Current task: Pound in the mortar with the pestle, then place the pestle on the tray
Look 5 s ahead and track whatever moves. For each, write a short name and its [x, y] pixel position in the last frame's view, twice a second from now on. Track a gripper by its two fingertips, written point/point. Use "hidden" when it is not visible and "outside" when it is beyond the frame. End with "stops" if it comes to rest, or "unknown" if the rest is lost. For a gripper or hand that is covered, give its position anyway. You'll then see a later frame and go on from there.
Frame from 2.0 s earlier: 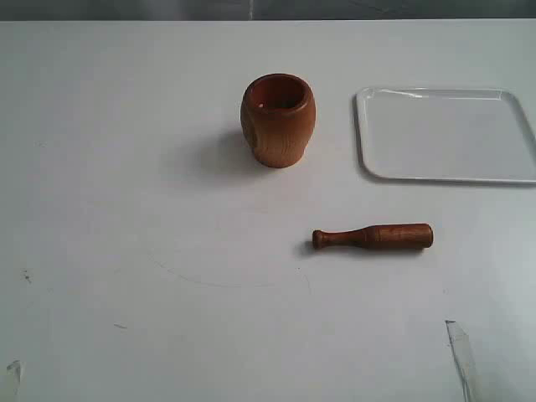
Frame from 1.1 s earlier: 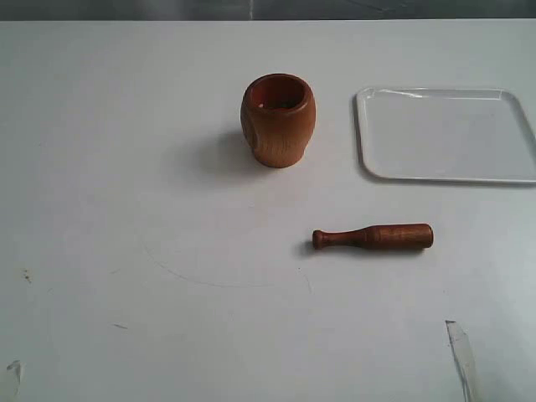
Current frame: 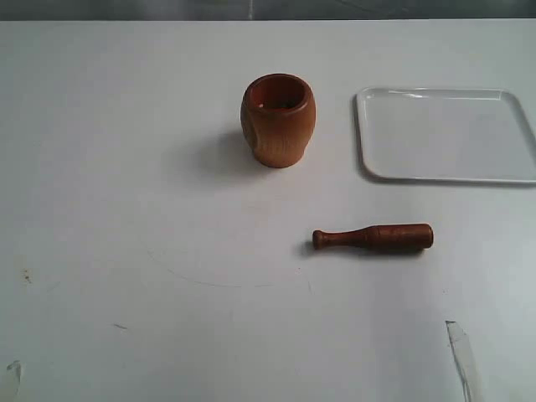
brown wooden pestle: [374, 237] [374, 237] [374, 237] [374, 237] [374, 244] [318, 104] [290, 32] [279, 27] [272, 8] [271, 61] [277, 2]
robot's right gripper: outside [388, 231]/[389, 211] [348, 231]/[350, 192] [342, 256]/[341, 218] [337, 252]/[337, 237] [301, 10]/outside [270, 8]/outside [275, 11]/[292, 4] outside [254, 53]/[269, 47] outside

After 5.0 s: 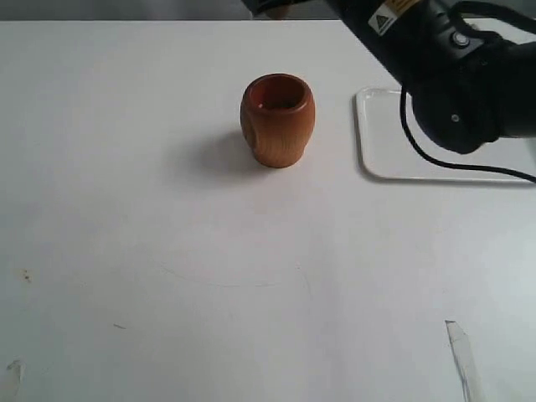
brown wooden pestle: [277, 2] [266, 77] [280, 3] [267, 52] hidden [478, 142] [455, 139] [454, 143] [449, 162] stops
robot's right gripper: outside [248, 54]/[262, 46] outside [249, 54]/[263, 46] outside [436, 127]/[444, 113] [431, 118]/[464, 81] outside outside outside outside

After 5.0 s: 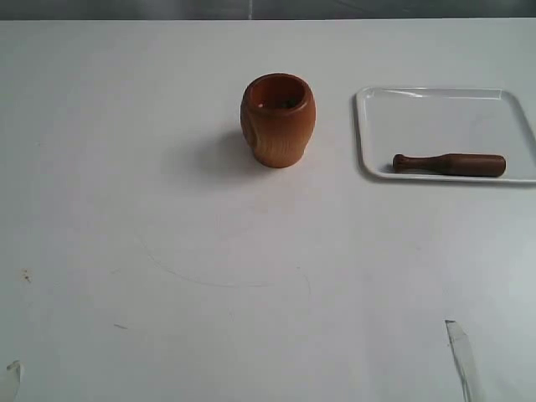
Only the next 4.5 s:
robot's right gripper: outside outside outside [528, 245]/[528, 245] outside outside stops

